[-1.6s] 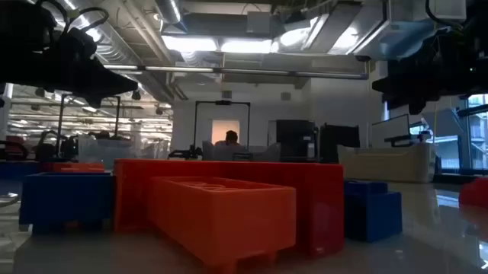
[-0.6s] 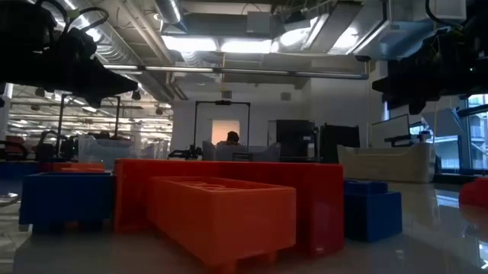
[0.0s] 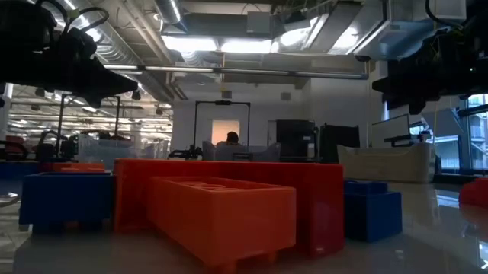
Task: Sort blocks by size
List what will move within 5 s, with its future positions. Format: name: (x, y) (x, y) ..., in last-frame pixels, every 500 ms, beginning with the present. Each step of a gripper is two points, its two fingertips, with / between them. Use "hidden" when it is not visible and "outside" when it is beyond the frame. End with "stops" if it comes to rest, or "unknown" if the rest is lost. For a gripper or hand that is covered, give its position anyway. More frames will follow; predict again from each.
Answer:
robot's left gripper: (137, 89)/(137, 89) (137, 89)/(137, 89) (137, 89)/(137, 89) (137, 89)/(137, 89) (138, 78)/(138, 77) (137, 54)/(137, 53) (158, 33)/(158, 33) (189, 29)/(188, 28) (201, 66)/(201, 65) (202, 92)/(196, 89) (161, 97)/(128, 82)
robot's right gripper: (371, 91)/(371, 91) (371, 91)/(371, 91) (371, 91)/(371, 91) (371, 91)/(371, 91) (371, 91)/(371, 91) (371, 81)/(371, 81) (375, 52)/(375, 53) (381, 34)/(381, 34) (363, 19)/(363, 19) (335, 23)/(335, 23) (332, 27)/(332, 27)

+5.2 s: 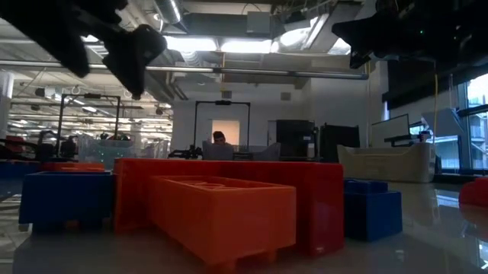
small orange block: (83, 195) (83, 195) (83, 195) (85, 194) (122, 143) (176, 74) (171, 89) (149, 110) (138, 133) hidden hidden
robot's left gripper: (139, 97)/(89, 82) (118, 157)/(50, 156) (114, 182)/(43, 191) (116, 190)/(70, 197) (133, 135)/(108, 135) (178, 70)/(177, 70) (164, 91)/(168, 93) (142, 106)/(149, 109) (133, 134)/(140, 137) (132, 134)/(141, 139) (146, 114)/(155, 114)

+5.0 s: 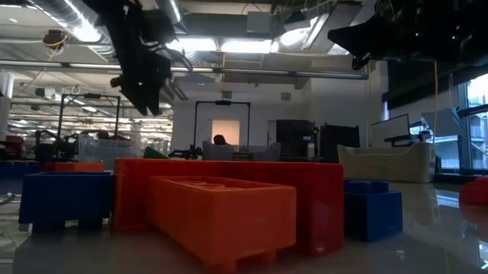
long orange block: (79, 170) (79, 170) (79, 170) (79, 170) (80, 170) (82, 170) (93, 170) (137, 144) (185, 117) hidden hidden
robot's left gripper: (146, 114)/(155, 114) (128, 117)/(138, 115) (99, 145)/(114, 143) (88, 161)/(105, 160) (85, 168)/(102, 167) (90, 171)/(100, 170) (97, 170)/(97, 170) (132, 144)/(132, 144) (191, 107)/(191, 107) (219, 119)/(219, 119) (231, 134)/(231, 134)

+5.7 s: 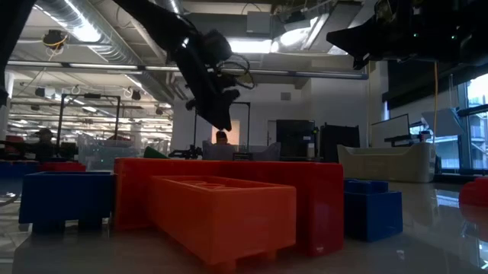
red block: (63, 170) (63, 170) (63, 170) (63, 170) (63, 170) (66, 170) (90, 172) (93, 171) stops
robot's left gripper: (222, 126)/(229, 127) (230, 86)/(234, 82) (158, 104)/(159, 103) (94, 134)/(97, 140) (68, 157)/(75, 164) (75, 168)/(83, 174) (109, 159)/(115, 161) (107, 156)/(113, 159) (98, 164)/(110, 166) (96, 168)/(108, 170) (96, 179)/(103, 182)

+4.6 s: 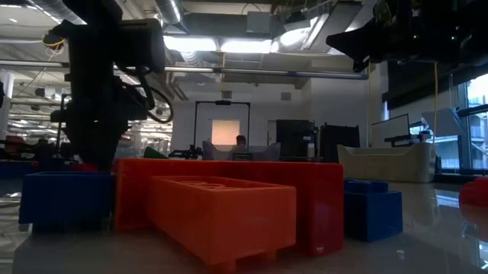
red block: (90, 172) (95, 172) (173, 130) (217, 108) hidden hidden hidden hidden hidden hidden hidden
robot's left gripper: (95, 170)/(106, 173) (98, 177)/(104, 180) (172, 134)/(178, 134) (221, 107)/(227, 105) (220, 118)/(228, 118) (213, 120)/(225, 120) (166, 96)/(177, 92) (83, 111)/(96, 111) (39, 144)/(53, 150) (9, 150)/(16, 166) (4, 162)/(8, 178)

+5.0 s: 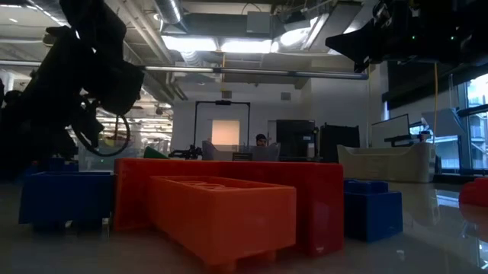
long blue block: (15, 170) (16, 171) (17, 171) (14, 171) (60, 155) (160, 118) (218, 106) (231, 120) hidden hidden hidden
robot's left gripper: (4, 162)/(8, 178) (18, 166)/(22, 178) (21, 159)/(22, 169) (5, 180)/(2, 187) (53, 167)/(51, 167) (174, 121)/(177, 119) (221, 105)/(226, 103) (230, 127)/(236, 125) (226, 134)/(235, 131) (213, 114)/(223, 109) (138, 107)/(147, 101)

